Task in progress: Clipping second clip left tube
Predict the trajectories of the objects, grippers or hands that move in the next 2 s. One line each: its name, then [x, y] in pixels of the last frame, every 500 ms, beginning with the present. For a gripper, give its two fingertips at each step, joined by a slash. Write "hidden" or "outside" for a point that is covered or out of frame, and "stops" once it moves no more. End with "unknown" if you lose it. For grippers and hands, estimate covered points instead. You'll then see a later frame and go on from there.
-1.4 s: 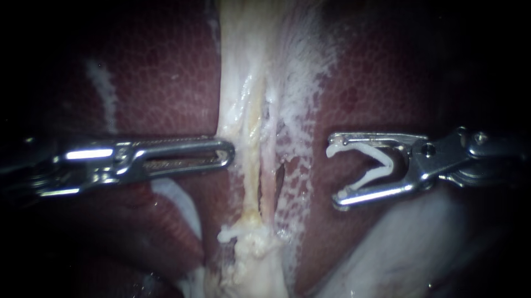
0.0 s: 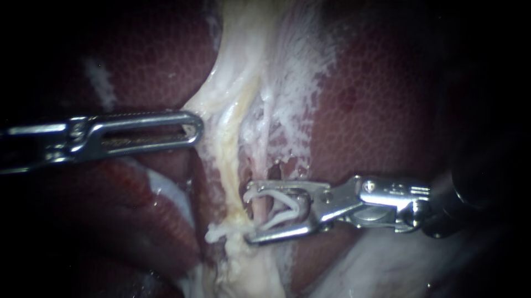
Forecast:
white surgical clip: [275, 210] [250, 218] [230, 221] [225, 222] [221, 225]
right gripper: [248, 186]/[246, 239] [225, 195]/[221, 248] [202, 204]/[203, 252] [197, 204]/[200, 251] [193, 218]/[193, 237]

